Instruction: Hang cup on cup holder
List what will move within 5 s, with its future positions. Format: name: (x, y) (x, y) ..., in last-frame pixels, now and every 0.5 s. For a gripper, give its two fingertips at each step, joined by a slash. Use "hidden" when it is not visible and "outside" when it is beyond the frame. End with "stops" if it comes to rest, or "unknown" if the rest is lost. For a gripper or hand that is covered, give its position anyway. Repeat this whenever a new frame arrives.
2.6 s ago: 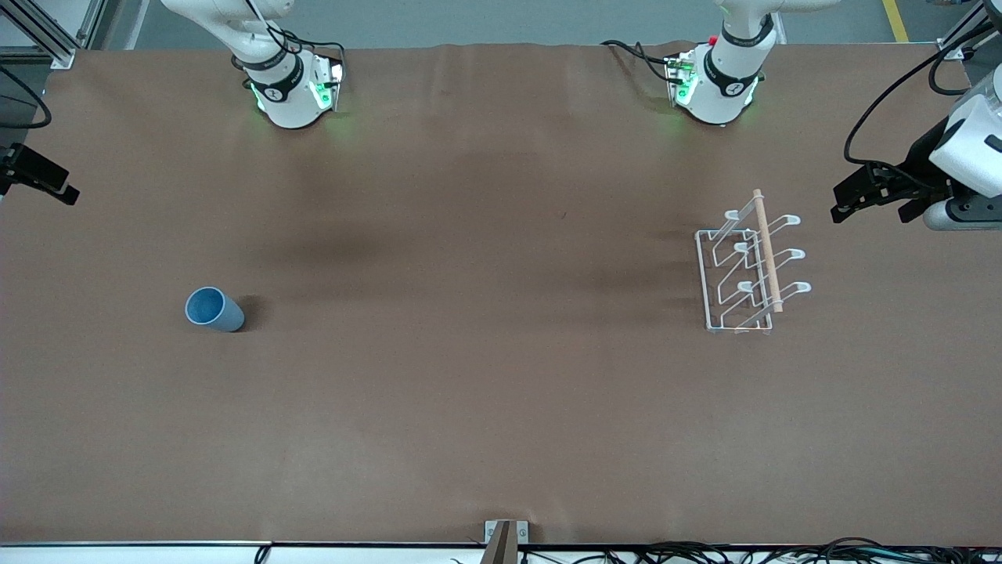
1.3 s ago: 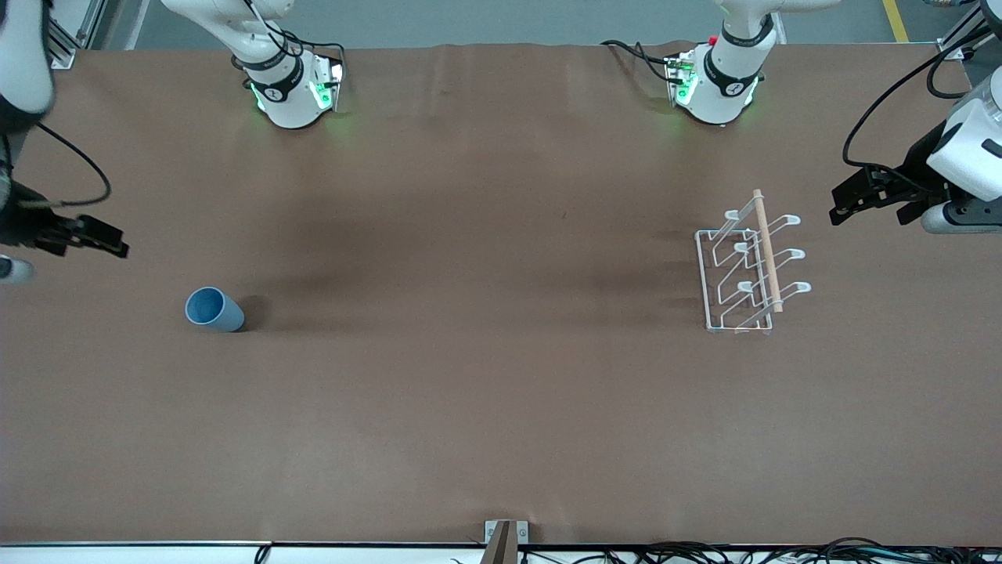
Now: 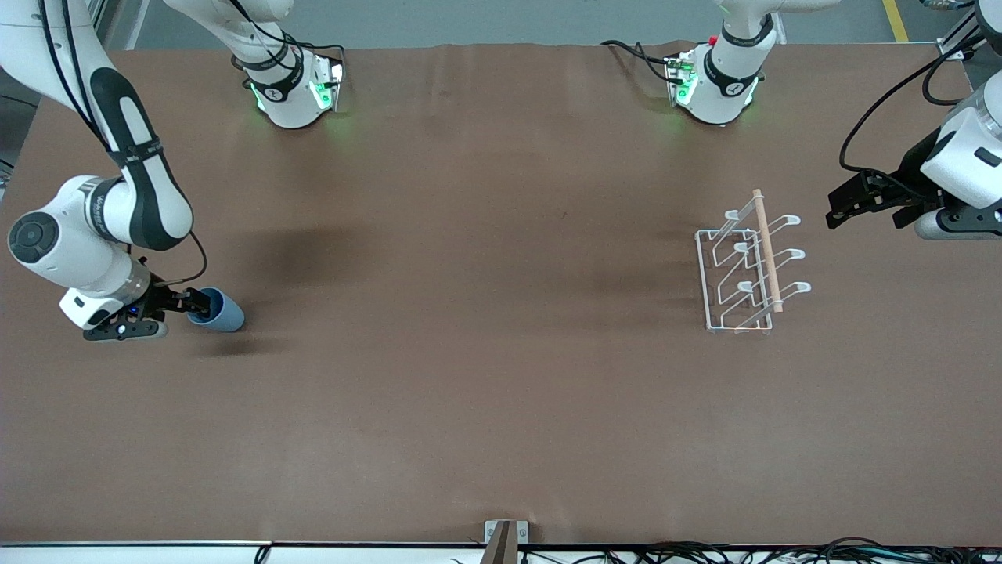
blue cup: (215, 309) (215, 310) (228, 309) (295, 293) (362, 278) (436, 248) (494, 209) (509, 197) stops
robot's left gripper: (832, 223)/(893, 223) (832, 224)/(893, 223) (831, 224)/(893, 223) (831, 224)/(893, 223) (831, 224)/(893, 223) (818, 216)/(882, 229) (713, 188)/(760, 231) (580, 137)/(609, 190) (518, 141)/(543, 194) (500, 162)/(525, 213) (497, 171)/(516, 216)
robot's right gripper: (160, 317)/(202, 313) (180, 316)/(205, 314) (192, 314)/(194, 314) (198, 312)/(200, 312) (313, 299)/(315, 299) (432, 243)/(434, 243) (485, 207)/(486, 207) (498, 195)/(500, 195) stops

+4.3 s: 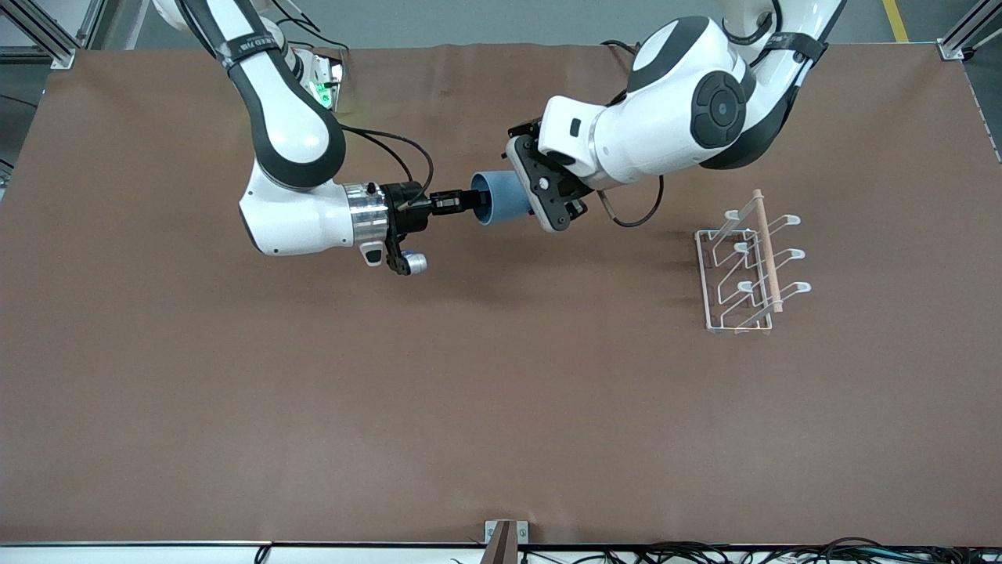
blue cup: (510, 196) (511, 196) (515, 201) (519, 205) (578, 213) (662, 221) (732, 235) (767, 267) (757, 284) (744, 288) (731, 293)
robot's left gripper: (506, 156)/(530, 208) (497, 165)/(520, 215) (498, 173)/(515, 217) (502, 177)/(518, 220) (580, 203)/(597, 245) (659, 202)/(668, 244) (730, 218)/(731, 261) (771, 252)/(770, 294) (767, 267)/(767, 306) (759, 272)/(760, 309) (762, 261)/(771, 306)
robot's right gripper: (498, 196)/(499, 195) (500, 194)/(501, 194) (500, 195)/(501, 195) (497, 197)/(503, 196) (457, 213)/(478, 213) (310, 267)/(340, 273) (160, 285)/(204, 295) (69, 238)/(121, 250) (9, 208)/(70, 221) stops

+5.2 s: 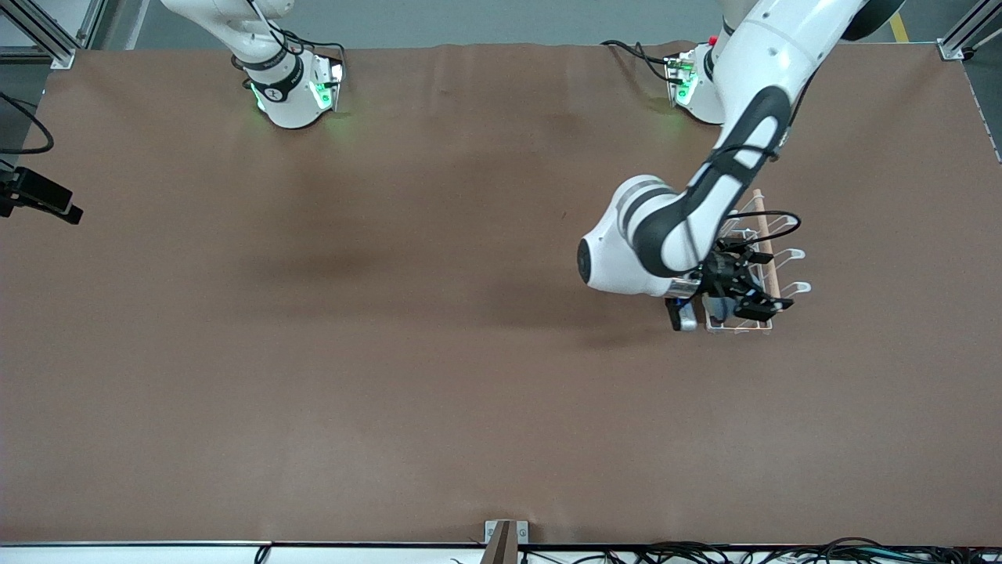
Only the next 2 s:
robot's left gripper: (771, 260)/(789, 302) (788, 268)/(848, 287) (822, 268)/(890, 277) (821, 234)/(888, 238) (834, 214)/(903, 215)

